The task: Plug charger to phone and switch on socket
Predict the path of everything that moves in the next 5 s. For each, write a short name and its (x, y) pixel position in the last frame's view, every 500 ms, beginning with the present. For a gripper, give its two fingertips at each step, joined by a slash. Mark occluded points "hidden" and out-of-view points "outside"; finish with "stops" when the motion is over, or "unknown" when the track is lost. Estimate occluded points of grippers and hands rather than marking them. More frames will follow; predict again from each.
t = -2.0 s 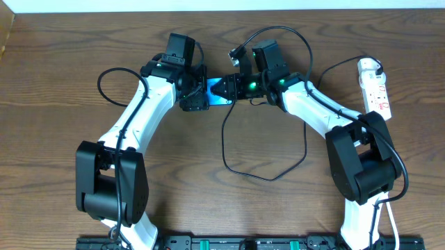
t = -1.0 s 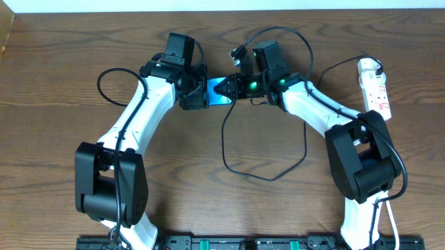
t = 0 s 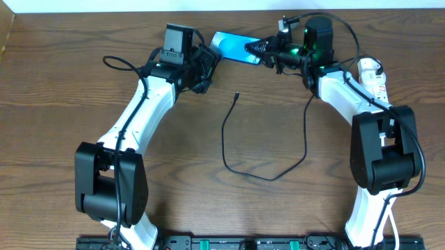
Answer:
blue-screen smartphone: (236, 48) (228, 51) (223, 51) (222, 48) (221, 46) (219, 47) (212, 51) (191, 64) (176, 72) stops
robot's left gripper: (211, 77)/(221, 57) (214, 59)/(223, 40) (216, 55)/(221, 41) (214, 48)/(216, 40) (215, 39)/(215, 38) (215, 39)/(215, 38) (206, 39)/(206, 38) (191, 55)/(192, 54) (178, 61)/(179, 61) stops
robot's right gripper: (246, 48)/(246, 48) (236, 52)/(236, 52) (229, 51)/(229, 51) (227, 50)/(227, 50) (228, 48)/(228, 48) (227, 47)/(227, 52) (226, 38)/(231, 65) (236, 70)/(253, 84) (230, 72)/(258, 77) (217, 79)/(247, 82) (229, 94)/(241, 96)

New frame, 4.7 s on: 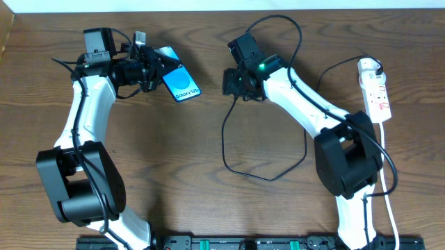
robot's right gripper: (224, 87)/(241, 89) (229, 95)/(241, 97) (228, 99)/(240, 101) (228, 99)/(240, 101) (229, 99)/(240, 102) (231, 99)/(237, 100) (235, 100)/(235, 100) (243, 99)/(243, 99) (248, 101)/(254, 100) (246, 108)/(256, 107) (246, 106)/(254, 106)

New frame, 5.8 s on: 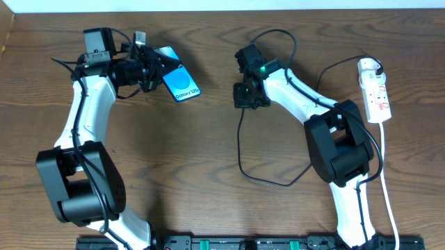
blue-screen smartphone: (177, 74) (178, 74) (178, 72) (177, 64) (177, 59) (176, 53) (176, 53) (176, 53) (176, 53) (175, 47) (182, 44)
black charger cable: (311, 131) (311, 131) (311, 130) (311, 128) (306, 125) (303, 124) stops
robot's left gripper: (179, 64)/(180, 63) (180, 64)/(180, 63) (182, 64)/(183, 63) (183, 52)/(184, 51) (183, 46)/(183, 46) (182, 41)/(182, 40) (182, 40)/(182, 40) (182, 40)/(182, 39) (181, 40)/(182, 39) (180, 34)/(180, 33) (189, 32)/(189, 31)
robot's right gripper: (245, 104)/(245, 104) (234, 101)/(234, 101) (243, 106)/(243, 106) (236, 104)/(236, 104) (219, 91)/(219, 91) (214, 89)/(214, 89) (211, 89)/(211, 89) (210, 90)/(210, 90) (210, 91)/(210, 91) (207, 93)/(207, 93) (206, 94)/(206, 94)

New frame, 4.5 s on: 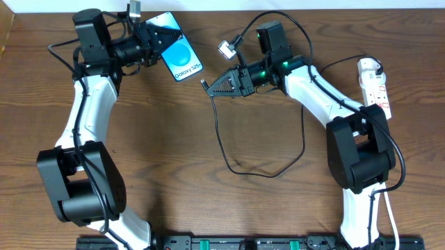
blue-screen smartphone: (175, 47) (182, 44) (182, 42) (182, 42) (186, 43) stops
robot's left gripper: (180, 34)/(180, 33) (189, 32)/(189, 31) (188, 30)/(188, 29) (188, 30)/(188, 29) (194, 31)/(194, 31) stops

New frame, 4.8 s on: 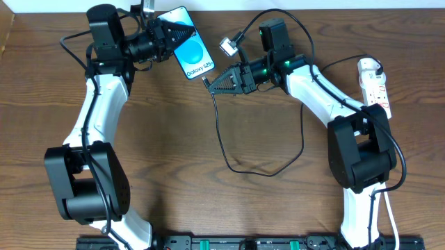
robot's right gripper: (209, 90)/(209, 90) (209, 90)/(209, 90) (209, 89)/(209, 89) (208, 88)/(208, 88) (209, 88)/(209, 88) (209, 87)/(209, 87) (208, 84)/(208, 84) (206, 84)/(206, 84) (204, 83)/(204, 83) (201, 83)/(201, 83) (211, 73)/(211, 73)

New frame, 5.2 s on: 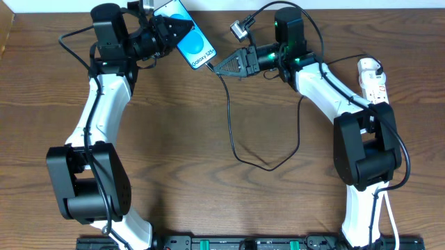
blue-screen smartphone: (185, 33) (184, 33) (182, 31) (183, 35) (191, 60) (202, 88) (205, 100) (207, 109) stops
black charger cable: (299, 116) (296, 117) (296, 116) (296, 117) (295, 125) (299, 140) (303, 147) (305, 149) stops
robot's left gripper: (193, 25)/(193, 25) (193, 26)/(193, 25) (192, 25)/(193, 24) (192, 27)/(192, 26) (202, 56)/(203, 55) (209, 84)/(210, 84) (217, 105)/(218, 105) (214, 108)/(215, 108) stops
robot's right gripper: (214, 70)/(214, 70) (203, 74)/(203, 74) (202, 66)/(202, 66) (202, 66)/(202, 66) (228, 69)/(230, 71) (244, 77)/(249, 79) (250, 86)/(256, 87) stops

